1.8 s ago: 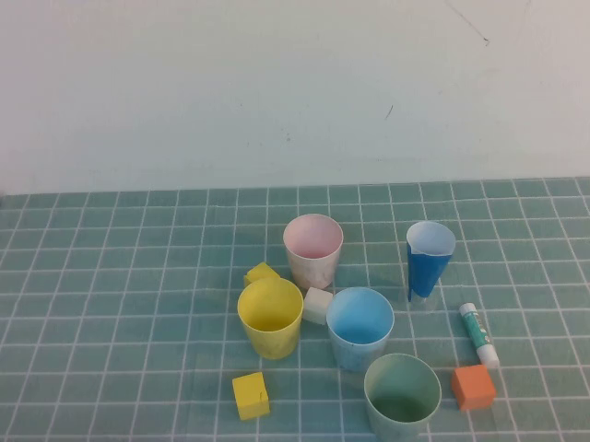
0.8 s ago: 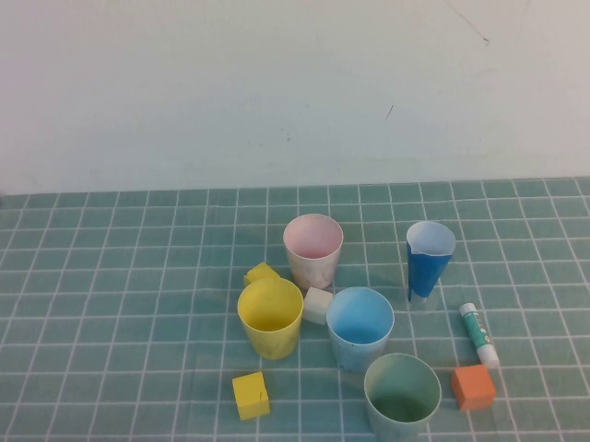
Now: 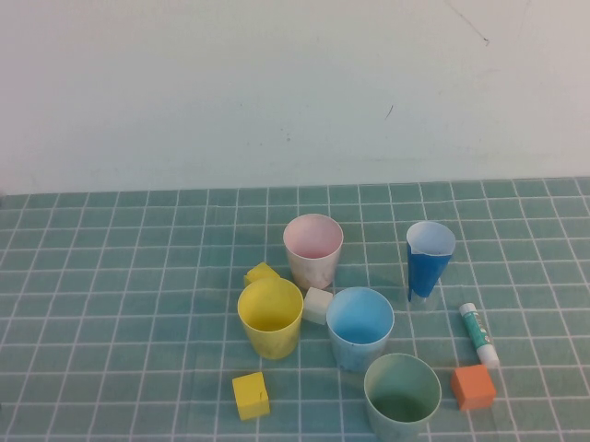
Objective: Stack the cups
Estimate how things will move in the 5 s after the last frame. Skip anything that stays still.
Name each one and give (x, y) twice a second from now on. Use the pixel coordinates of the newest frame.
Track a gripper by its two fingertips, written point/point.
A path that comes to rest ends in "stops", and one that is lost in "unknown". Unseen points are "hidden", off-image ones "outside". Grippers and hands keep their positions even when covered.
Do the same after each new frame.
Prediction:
yellow cup: (270, 319) (270, 319) (270, 319) (270, 319) (270, 319) (268, 287) (293, 213) (310, 190) (312, 212) (313, 233) (313, 242)
robot's left gripper: outside outside (70, 287)/(70, 287) (183, 280)/(188, 283) (226, 282)/(265, 298) (257, 298)/(258, 298) (269, 175)/(270, 175) (291, 207)/(291, 208) (287, 210)/(303, 214) (279, 223)/(307, 228) (252, 119)/(252, 119)

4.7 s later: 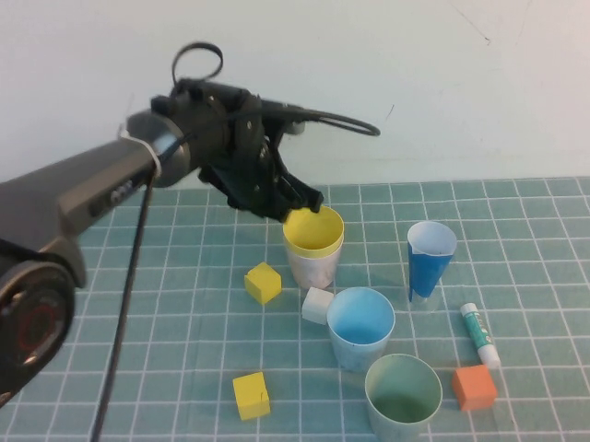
green cup: (402, 397) (402, 397) (402, 397) (402, 397) (402, 397) (402, 397) (400, 384) (387, 327) (365, 304) (363, 314) (361, 320)
robot's left gripper: (271, 210)/(287, 214) (233, 117)/(233, 117) (108, 277)/(108, 277) (59, 341)/(60, 342) (50, 346)/(50, 346) (49, 349)/(49, 349) (46, 349)/(46, 349) (41, 350)/(41, 350) (41, 352)/(41, 352) (36, 355)/(36, 355) (41, 391)/(41, 391)
robot's right gripper: outside outside outside outside (472, 331)/(473, 331) (409, 371)/(429, 338) (406, 390)/(416, 375) (396, 275)/(397, 274) (379, 285)/(382, 280) (344, 202)/(368, 185) (327, 242)/(348, 228)

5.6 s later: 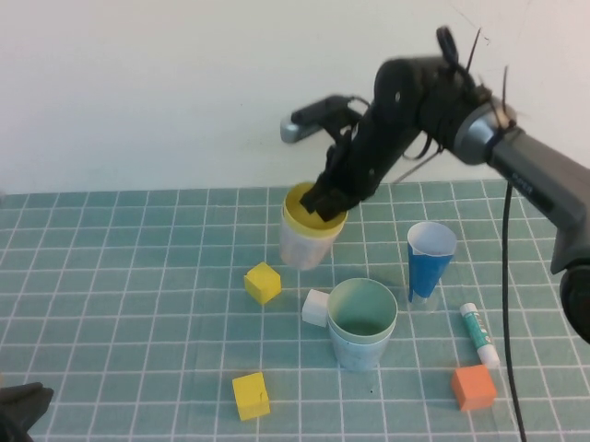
yellow cup: (313, 220) (313, 166) (361, 286) (363, 302) stops
pink cup: (310, 231) (309, 181) (359, 298) (361, 313) stops
robot's left gripper: (40, 398)/(40, 398) (38, 398)/(38, 398) (39, 397)/(39, 397) (39, 398)/(39, 398) (51, 437)/(51, 437) outside outside stops
robot's right gripper: (324, 215)/(326, 213) (325, 156)/(328, 153) (379, 268)/(381, 265) (382, 254)/(394, 238) (431, 234)/(435, 225) (481, 376)/(483, 361) (456, 373)/(459, 359) (437, 373)/(440, 362) (557, 308)/(564, 298) outside outside

